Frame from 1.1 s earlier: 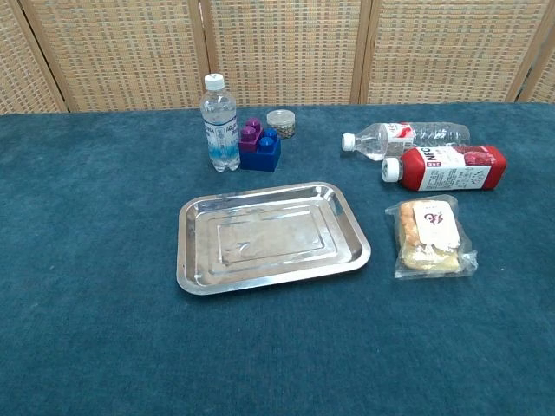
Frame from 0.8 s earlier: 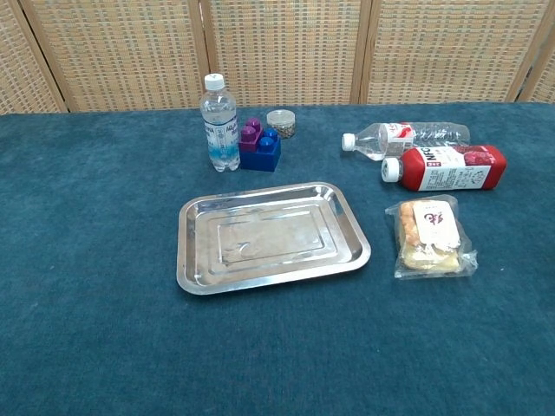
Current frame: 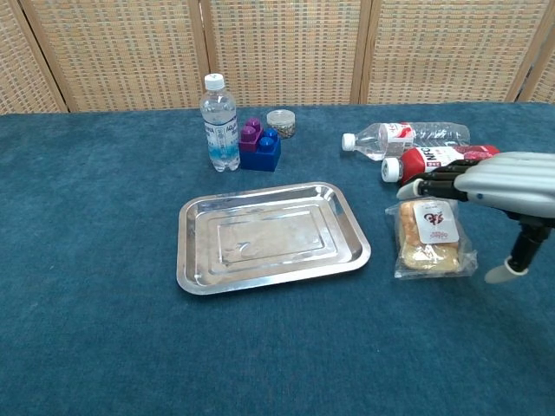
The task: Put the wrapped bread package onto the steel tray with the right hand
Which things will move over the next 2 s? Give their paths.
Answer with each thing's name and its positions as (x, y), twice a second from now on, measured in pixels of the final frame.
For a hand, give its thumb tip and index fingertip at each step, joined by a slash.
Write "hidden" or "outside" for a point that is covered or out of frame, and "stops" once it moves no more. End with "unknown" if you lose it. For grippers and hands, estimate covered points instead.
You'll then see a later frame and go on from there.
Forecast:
wrapped bread package: (431, 237) (434, 240) (355, 185) (266, 213) (254, 230)
right robot hand: (492, 276)/(402, 194) (463, 265)/(406, 217) (382, 207)/(324, 161) (291, 218)/(229, 162) (330, 187)/(257, 109)

